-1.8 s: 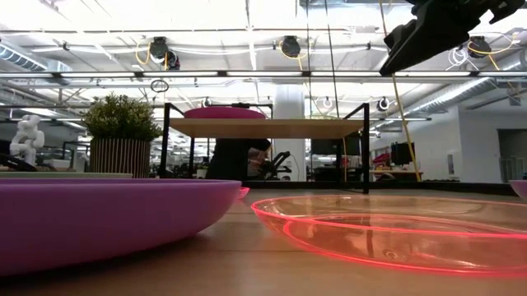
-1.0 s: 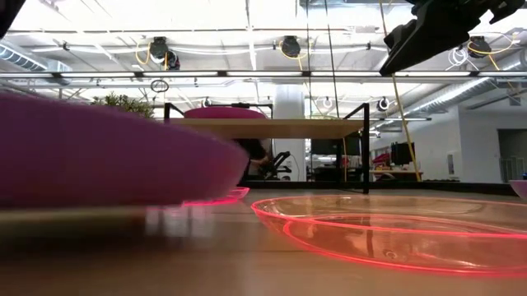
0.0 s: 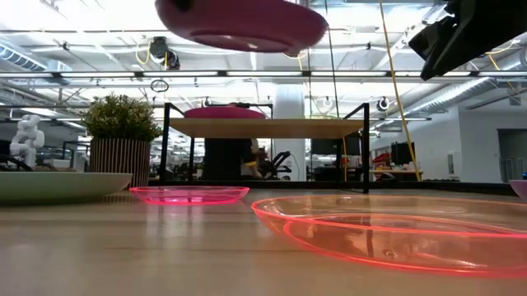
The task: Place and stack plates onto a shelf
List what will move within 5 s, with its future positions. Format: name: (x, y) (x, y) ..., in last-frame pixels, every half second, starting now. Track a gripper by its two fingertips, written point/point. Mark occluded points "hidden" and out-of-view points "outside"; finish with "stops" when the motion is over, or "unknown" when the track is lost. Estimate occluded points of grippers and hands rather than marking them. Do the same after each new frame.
purple plate: (241, 21) (233, 40) (225, 60) (225, 86) (225, 103) (224, 106) stops
robot's left gripper: (195, 9)/(193, 9) (215, 9)/(215, 9) (219, 49)/(219, 48) (228, 80)/(228, 80) (226, 99)/(226, 99) (227, 98)/(228, 99) (221, 94)/(224, 96) (222, 41)/(225, 38) outside (176, 39)/(168, 34) (181, 32)/(173, 23)
robot's right gripper: (434, 66)/(423, 73) (434, 66)/(422, 73) (438, 66)/(426, 74) (446, 64)/(433, 72) (446, 64)/(433, 72) (446, 64)/(433, 72) (446, 64)/(433, 72) (474, 47)/(451, 62) outside/(500, 64) outside outside

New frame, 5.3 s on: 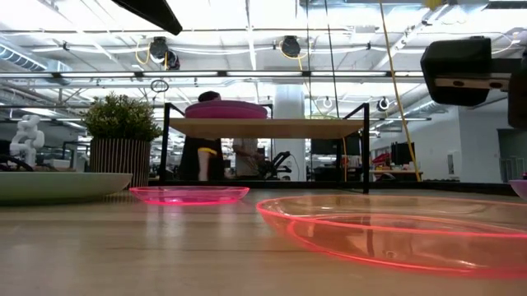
transparent orange plate: (416, 232) (417, 221) (407, 215) (389, 173) (360, 132) (328, 93) (296, 53) (294, 43) (293, 44) (296, 70) (304, 83)
robot's left gripper: (181, 32)/(173, 24) (181, 32)/(173, 24) (181, 32)/(173, 24) (182, 32)/(173, 24) (182, 32)/(174, 24) (182, 32)/(174, 24) (182, 32)/(174, 24) (182, 31)/(174, 23) (183, 30)/(176, 20) (186, 26)/(180, 15) (186, 26)/(180, 15)
robot's right gripper: outside outside outside (496, 138)/(496, 138) (436, 62)/(436, 62) (384, 37)/(384, 37) (349, 39)/(349, 39) (331, 34)/(331, 34) (324, 36)/(324, 36) (322, 61)/(322, 61) (325, 74)/(325, 74)

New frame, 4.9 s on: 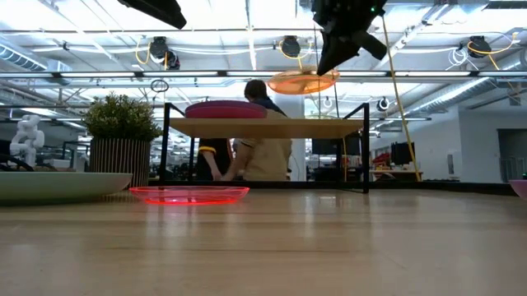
transparent orange plate: (303, 81) (305, 91) (306, 102) (309, 110) (309, 113) (309, 115) stops
robot's left gripper: (186, 26)/(180, 15) (186, 26)/(180, 15) (186, 26)/(180, 15) (186, 26)/(180, 14) (186, 25)/(180, 14) (184, 25)/(177, 13) (174, 18)/(164, 1) (157, 5)/outside (157, 5)/outside (151, 2)/outside outside
robot's right gripper: (324, 72)/(324, 72) (325, 79)/(325, 79) (320, 88)/(320, 88) (326, 102)/(326, 102) (323, 103)/(322, 102) (321, 91)/(319, 86) (322, 55)/(319, 53) (351, 19)/(345, 24) outside/(414, 6) outside outside

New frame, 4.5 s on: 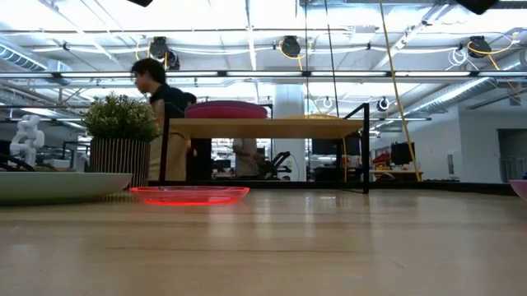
purple plate with label: (520, 189) (520, 189) (520, 189) (520, 189) (520, 189) (503, 195) (489, 181) (464, 118) (402, 74) (354, 45) (328, 39)
robot's left gripper: (151, 2)/outside outside (163, 9)/outside (163, 9)/outside (163, 9)/outside (163, 9)/outside (164, 9)/outside outside outside outside (238, 14)/(211, 14)
robot's right gripper: outside outside outside outside outside outside outside outside (481, 17)/(481, 17) (435, 7)/(435, 7) outside

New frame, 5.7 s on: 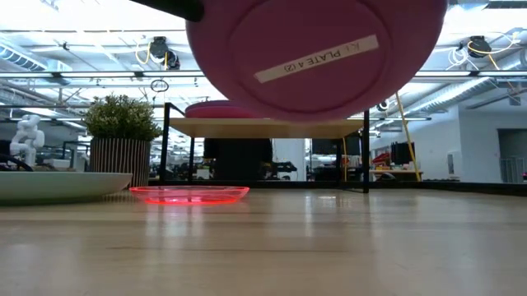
purple plate with label: (316, 45) (301, 50) (278, 35) (281, 27) (285, 20) (277, 24) (254, 50) (240, 73) (235, 80) (229, 85) (224, 91)
robot's left gripper: (220, 18)/(206, 18) (207, 11)/(201, 11) (199, 4)/(196, 4) outside (237, 9)/(236, 10) (261, 5)/(261, 5) (237, 59)/(237, 59) (225, 71)/(224, 72) (215, 79)/(214, 80) (211, 88)/(210, 89) (203, 89)/(202, 90)

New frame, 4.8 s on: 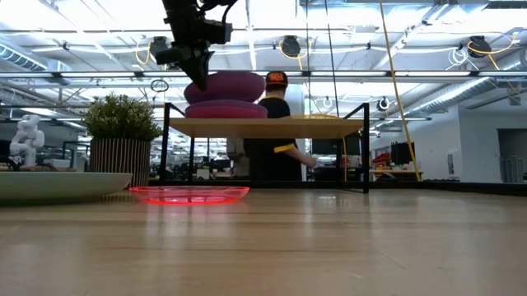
purple plate with label: (225, 89) (224, 95) (226, 104) stops
robot's left gripper: (205, 89)/(204, 90) (203, 89)/(200, 92) (204, 89)/(201, 92) (211, 80)/(209, 82) (198, 85)/(195, 86) (195, 125)/(190, 126) (168, 162)/(160, 165) (169, 159)/(160, 162) (181, 152)/(173, 155) (171, 176)/(163, 181) (162, 184)/(153, 190)

